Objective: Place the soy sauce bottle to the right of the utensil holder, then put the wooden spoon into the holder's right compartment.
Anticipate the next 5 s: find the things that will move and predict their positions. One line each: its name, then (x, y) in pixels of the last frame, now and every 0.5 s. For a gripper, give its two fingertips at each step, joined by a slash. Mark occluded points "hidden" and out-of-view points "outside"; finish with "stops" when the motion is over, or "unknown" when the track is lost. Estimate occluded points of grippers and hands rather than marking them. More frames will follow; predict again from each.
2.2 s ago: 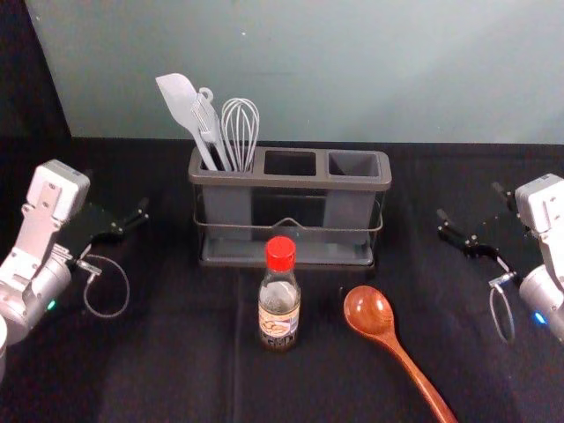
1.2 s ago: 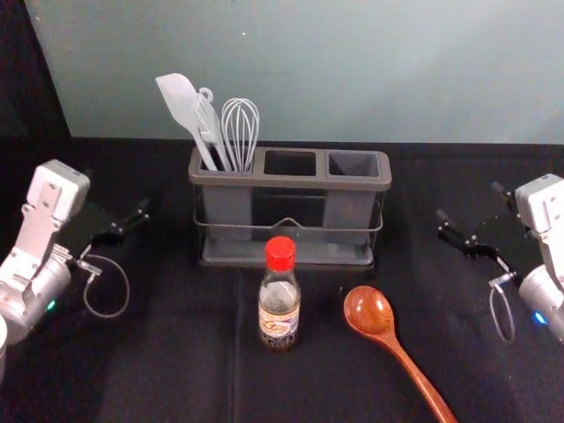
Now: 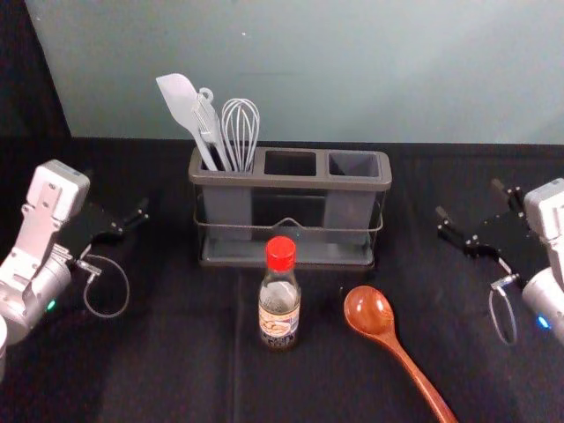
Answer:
soy sauce bottle with red cap: (279, 295) (279, 295) (279, 295) (279, 295) (279, 295) (279, 295) (279, 295) (279, 296) (290, 293) (320, 284) (355, 272)
robot's right gripper: (440, 213)/(492, 186) (449, 223)/(499, 195) (404, 268)/(440, 223) (335, 288)/(364, 238) (292, 292)/(320, 239) (258, 286)/(285, 234) (252, 284)/(280, 232) (255, 275)/(275, 238) (261, 267)/(272, 247) (276, 258)/(287, 238) (372, 235)/(385, 215)

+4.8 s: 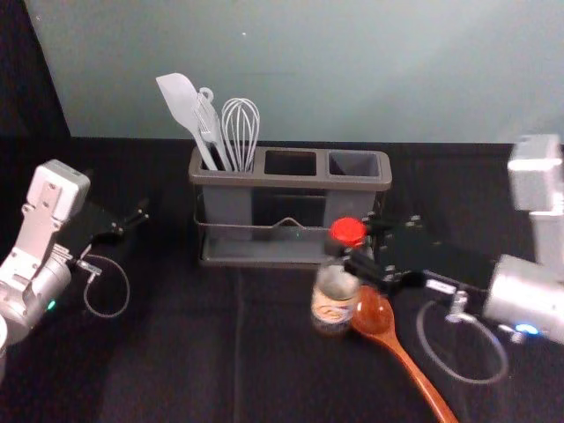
soy sauce bottle with red cap: (338, 278) (380, 262) (422, 246) (452, 231) (435, 219) (425, 212) (419, 209) stops
robot's right gripper: (327, 245)/(339, 225) (428, 219)/(443, 202) (453, 206)/(468, 191) (453, 194)/(469, 181) (432, 181)/(448, 169) (422, 174)/(438, 162) (414, 173)/(429, 161) (413, 172)/(428, 160) (405, 178)/(436, 154) (402, 181)/(441, 151) (415, 174)/(456, 141)

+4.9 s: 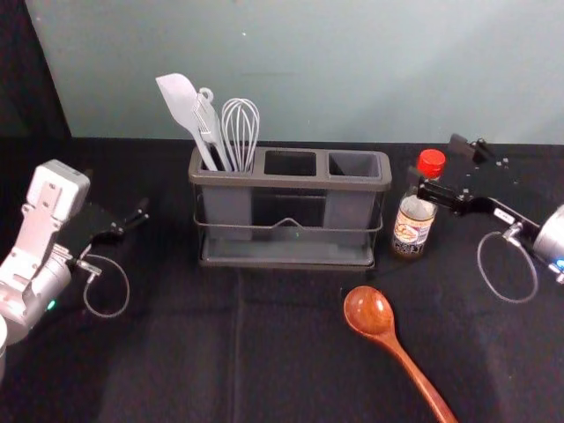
robot's right gripper: (411, 175)/(451, 143) (429, 175)/(472, 137) (386, 252)/(422, 209) (364, 311)/(398, 272) (359, 324)/(391, 284) (355, 326)/(387, 289) (349, 325)/(381, 289) (348, 331)/(379, 294) (349, 334)/(381, 297) stops

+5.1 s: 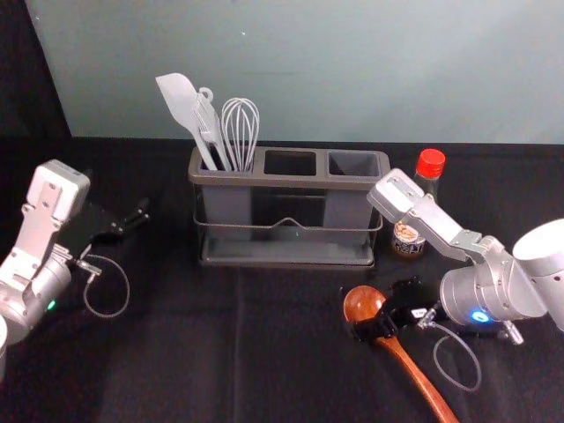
wooden spoon: (395, 348) (393, 345) (391, 300) (391, 254) (395, 206) (398, 158) (397, 108) (377, 71) (354, 53) (346, 57) (343, 70)
robot's right gripper: (351, 331)/(378, 299) (350, 327)/(377, 296) (345, 280)/(374, 245) (347, 237)/(380, 199) (354, 180)/(392, 140) (357, 131)/(400, 89) (363, 70)/(411, 26) (338, 40)/outside (317, 25)/outside (307, 24)/outside (305, 33)/outside

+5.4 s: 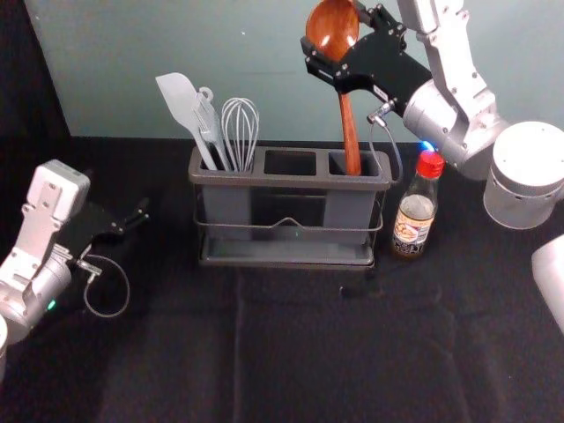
wooden spoon: (341, 81) (344, 100) (347, 121) (349, 140) (346, 154) (340, 164) (337, 168) stops
robot's right gripper: (306, 47)/(351, 13) (310, 69)/(354, 35) (317, 91)/(360, 57) (318, 113)/(361, 80) (321, 126)/(363, 94) (319, 129)/(365, 94) (317, 131)/(367, 93) (320, 132)/(370, 89) (349, 158)/(399, 119) (390, 228)/(439, 189) (390, 268)/(437, 228)

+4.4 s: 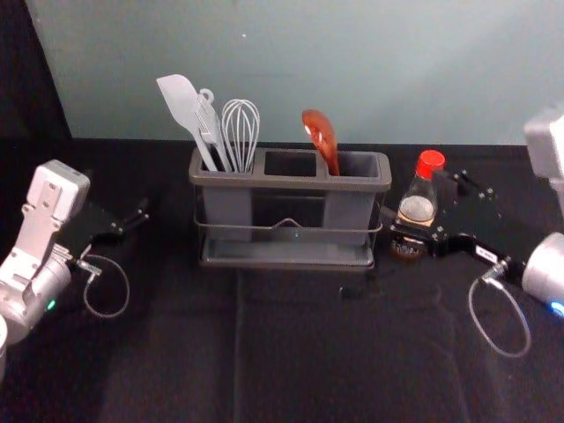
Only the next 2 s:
robot's right gripper: (384, 216)/(433, 178) (393, 262)/(440, 221) (380, 273)/(426, 233) stops

